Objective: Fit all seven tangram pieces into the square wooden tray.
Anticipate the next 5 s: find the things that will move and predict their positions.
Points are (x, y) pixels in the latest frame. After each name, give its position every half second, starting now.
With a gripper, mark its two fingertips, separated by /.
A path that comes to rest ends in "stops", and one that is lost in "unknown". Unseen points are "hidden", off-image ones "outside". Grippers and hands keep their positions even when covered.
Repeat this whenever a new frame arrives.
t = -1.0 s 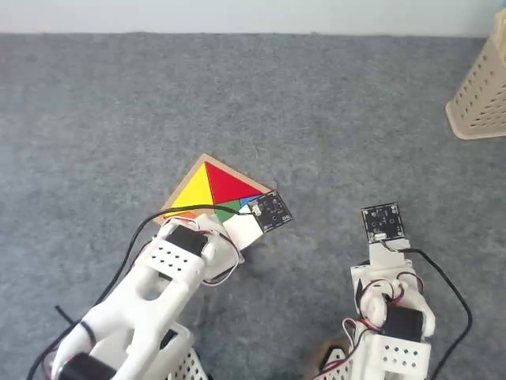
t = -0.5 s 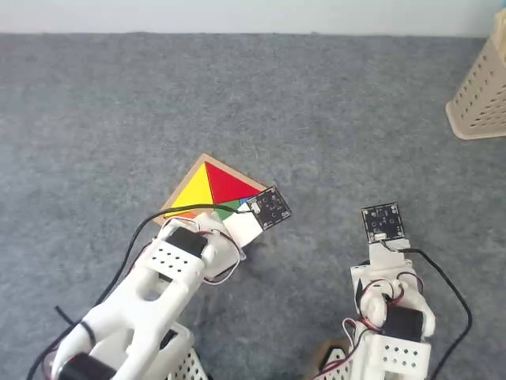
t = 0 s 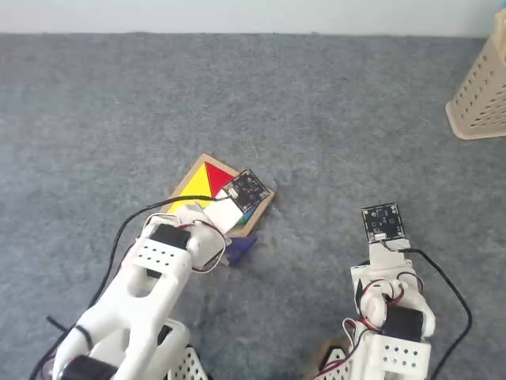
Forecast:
purple triangle tangram piece: (236, 247) (236, 247) (236, 247) hidden hidden hidden hidden hidden hidden hidden (222, 238)
left gripper: (211, 240)/(222, 251) (213, 234)/(226, 249) (223, 234)/(253, 261) (232, 247)/(275, 277) (238, 251)/(264, 271) (244, 255)/(253, 264) (252, 257)/(260, 267) (239, 250)/(247, 259) (225, 241)/(233, 249) (211, 227)/(220, 233) (196, 212)/(205, 216)

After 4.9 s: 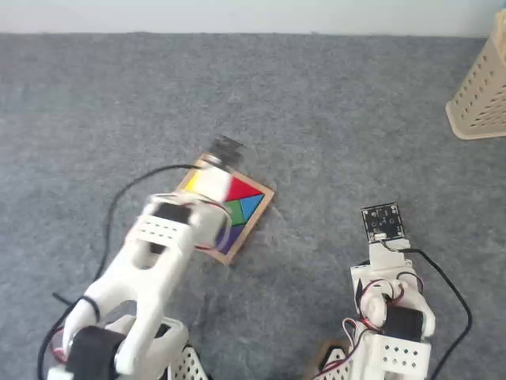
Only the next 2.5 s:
left gripper: (201, 216)/(210, 220) (177, 196)/(185, 199) (158, 178)/(165, 176) (162, 205)/(171, 206) (164, 219)/(172, 220) (164, 221)/(172, 222)

